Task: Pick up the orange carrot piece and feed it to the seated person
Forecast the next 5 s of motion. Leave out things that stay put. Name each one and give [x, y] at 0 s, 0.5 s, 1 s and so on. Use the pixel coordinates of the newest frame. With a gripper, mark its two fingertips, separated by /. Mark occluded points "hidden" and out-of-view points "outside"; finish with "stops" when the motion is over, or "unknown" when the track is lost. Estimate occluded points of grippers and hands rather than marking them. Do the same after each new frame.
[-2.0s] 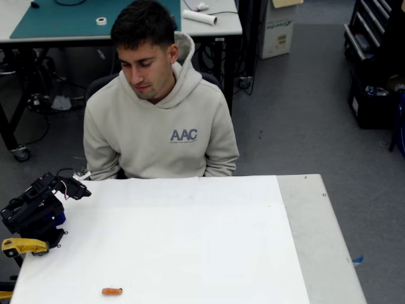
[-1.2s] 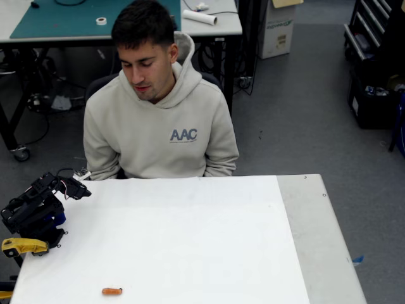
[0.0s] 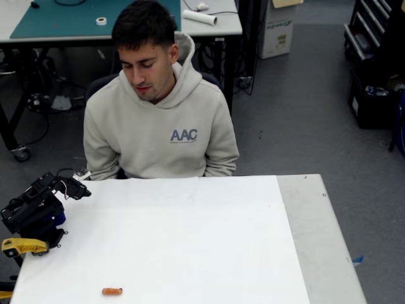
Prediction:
gripper: [91, 195]/[91, 195] [91, 195]/[91, 195] [91, 194]/[91, 195] [90, 194]/[90, 194] [91, 194]/[91, 194] [107, 193]/[107, 193] [125, 219]/[125, 219] [128, 242]/[128, 242] [119, 269]/[119, 269] [115, 280]/[115, 280] [116, 280]/[115, 280]

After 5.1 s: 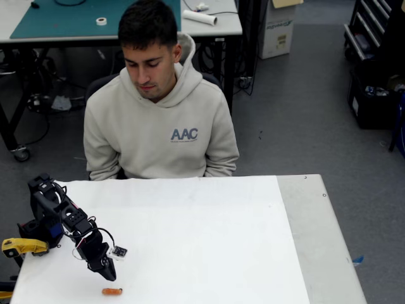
orange carrot piece: [112, 291] [112, 291] [112, 291] [112, 291] [113, 290] [122, 280] [160, 225] [176, 167] [172, 134] [164, 118] [156, 102]
gripper: [116, 279]/[116, 280] [115, 281]/[110, 292] [114, 286]/[110, 296] [109, 290]/[105, 301] [109, 290]/[108, 293] [123, 286]/[122, 289] [165, 232]/[165, 233] [177, 160]/[177, 157] [174, 123]/[174, 121] [163, 107]/[162, 104] [159, 104]/[159, 101]

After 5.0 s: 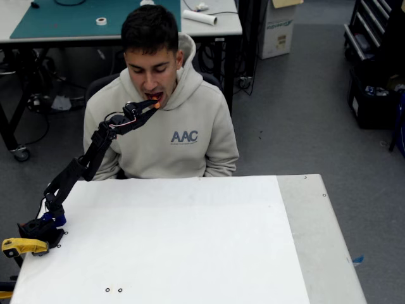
gripper: [159, 104]/[159, 101] [159, 103]/[158, 101] [159, 103]/[158, 99] [164, 108]/[162, 100] [164, 109]/[164, 109] [165, 111]/[165, 111] [157, 117]/[157, 117] [138, 131]/[138, 131] [115, 144]/[115, 144] [95, 158]/[95, 158] [95, 180]/[95, 180]

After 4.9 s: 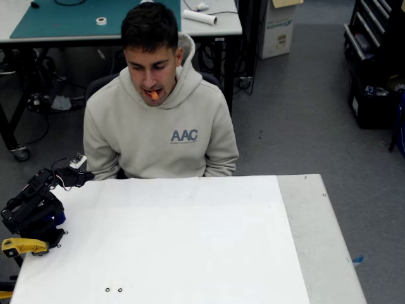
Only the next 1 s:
gripper: [95, 175]/[95, 175] [92, 190]/[92, 190] [92, 190]/[92, 190]

